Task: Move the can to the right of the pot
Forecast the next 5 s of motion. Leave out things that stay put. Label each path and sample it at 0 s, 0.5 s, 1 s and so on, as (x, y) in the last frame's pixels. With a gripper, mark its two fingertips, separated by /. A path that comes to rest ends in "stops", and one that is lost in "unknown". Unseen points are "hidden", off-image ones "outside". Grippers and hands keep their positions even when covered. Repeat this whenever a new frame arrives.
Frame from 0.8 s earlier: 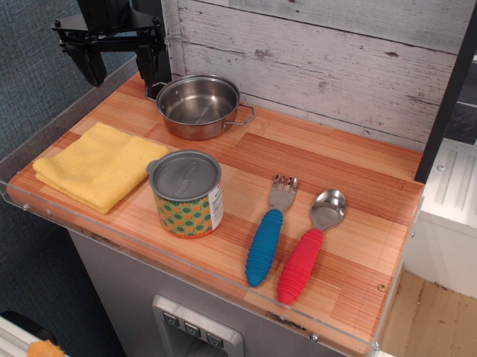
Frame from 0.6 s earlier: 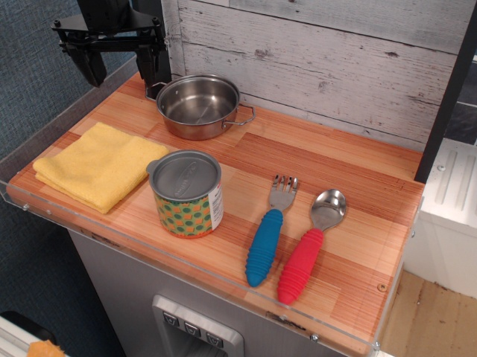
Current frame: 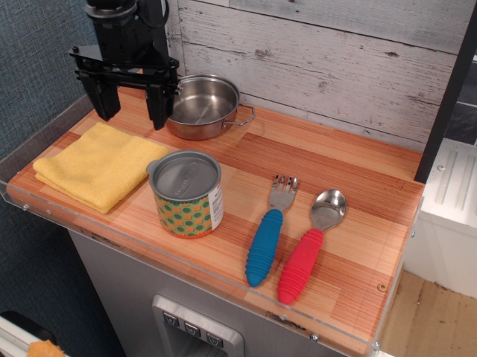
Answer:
green and orange dotted can: (187, 193) (187, 193) (187, 193) (188, 193) (207, 187) (221, 175) (229, 161) (236, 148) (247, 142) (257, 139) (271, 136)
black robot gripper: (109, 118)/(159, 127) (119, 159)/(166, 179) (125, 187)/(167, 213) (133, 200)/(171, 230) (154, 192)/(186, 224) (171, 176)/(198, 210) (181, 163)/(208, 194) (192, 149)/(219, 178) (203, 140)/(230, 169) (214, 136)/(240, 165) (226, 134)/(254, 163)

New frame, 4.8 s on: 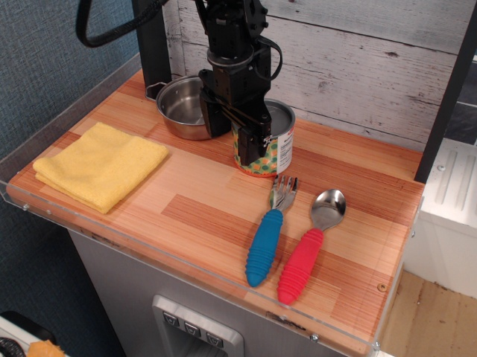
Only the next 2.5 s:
green and orange dotted can: (263, 138) (282, 135) (302, 132) (309, 131) stops
black robot gripper: (219, 135)/(247, 164) (237, 132)/(264, 162) (256, 130)/(282, 160) (235, 123)/(265, 150) (188, 113)/(226, 134) (150, 104)/(194, 122)

